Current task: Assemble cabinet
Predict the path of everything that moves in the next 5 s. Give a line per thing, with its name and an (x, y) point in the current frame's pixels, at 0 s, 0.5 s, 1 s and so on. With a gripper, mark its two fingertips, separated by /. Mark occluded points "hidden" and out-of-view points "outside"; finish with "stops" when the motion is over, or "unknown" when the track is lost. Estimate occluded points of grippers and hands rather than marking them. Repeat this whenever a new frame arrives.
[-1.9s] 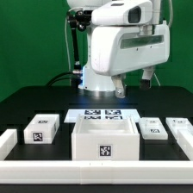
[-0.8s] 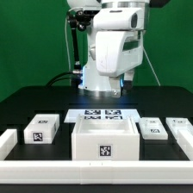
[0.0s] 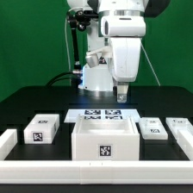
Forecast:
white cabinet body: (106, 139) (106, 139) (106, 139) (106, 139) (103, 138) (102, 138) (112, 142) (138, 145) (155, 146) (160, 146) (160, 146)
gripper: (121, 100)/(117, 95) (119, 117)/(118, 108) (119, 129)/(119, 118) (117, 129)/(117, 120) (117, 125)/(117, 124) (117, 125)/(117, 124) (123, 129)/(123, 128) (144, 131)/(144, 131) (164, 132)/(164, 131) (165, 132)/(164, 131) (167, 138)/(161, 126)

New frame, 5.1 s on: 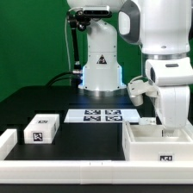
white cabinet door with handle: (182, 128) (182, 128) (182, 128) (182, 128) (182, 128) (182, 128) (182, 128) (183, 129) (173, 116) (162, 106) (160, 109)
gripper: (167, 138)/(161, 126) (167, 137)/(160, 125) (171, 105)/(165, 97) (181, 111)/(175, 103) (184, 120)/(178, 111) (185, 129)/(180, 119) (183, 126)/(181, 122) (182, 125)/(181, 124) (172, 111)/(172, 110) (160, 99)/(160, 99) (158, 102)/(158, 101)

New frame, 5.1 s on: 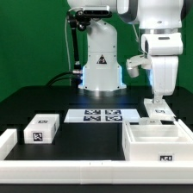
white cabinet door with handle: (159, 109) (160, 112) (159, 112) (160, 113) (162, 117) (164, 121) (165, 123) (169, 129) (172, 132) stops
gripper: (158, 103)/(157, 102) (158, 106)/(158, 105) (158, 106)/(158, 105) (160, 106)/(159, 105) (158, 108)/(158, 107) (163, 115)/(162, 114) (163, 115)/(162, 114) (167, 123)/(167, 122) (168, 124)/(168, 124) (169, 126)/(169, 125) (170, 128)/(167, 124)

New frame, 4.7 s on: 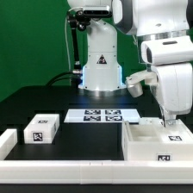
white cabinet door with handle: (153, 128) (153, 128) (153, 128) (153, 128) (153, 128) (153, 128) (153, 128) (151, 127) (147, 123) (143, 118) (137, 114)
gripper: (169, 126)/(169, 125) (172, 123)/(167, 116) (173, 115)/(168, 108) (163, 110)/(158, 103) (161, 111)/(157, 104) (156, 121)/(153, 113) (151, 128)/(149, 119) (150, 125)/(150, 122) (150, 124)/(150, 123) (149, 123)/(149, 122) (134, 110)/(134, 109)

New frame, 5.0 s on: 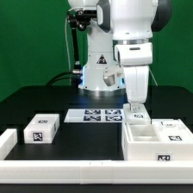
white cabinet door with handle: (137, 114) (138, 114) (133, 114) (130, 113) (132, 111) (134, 111) (135, 113) (136, 112) (138, 116) (140, 120) (141, 123)
gripper: (134, 110)/(134, 109) (133, 111)/(133, 110) (133, 109)/(132, 108) (126, 110)/(126, 110) (129, 106)/(128, 105) (131, 107)/(130, 106) (131, 109)/(131, 108) (132, 109)/(132, 108) (134, 112)/(133, 111) (132, 113)/(131, 112) (136, 119)/(136, 118)

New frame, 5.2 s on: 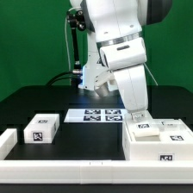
white cabinet door with handle: (142, 124) (142, 125) (146, 132) stops
gripper: (137, 120)/(136, 119) (137, 121)/(137, 120) (141, 129)/(140, 128) (141, 129)/(140, 128) (141, 119)/(138, 111) (140, 120)/(138, 110) (146, 112)/(148, 104) (144, 116)/(152, 107) (140, 107)/(163, 100) (137, 109)/(165, 101) (142, 103)/(173, 98)

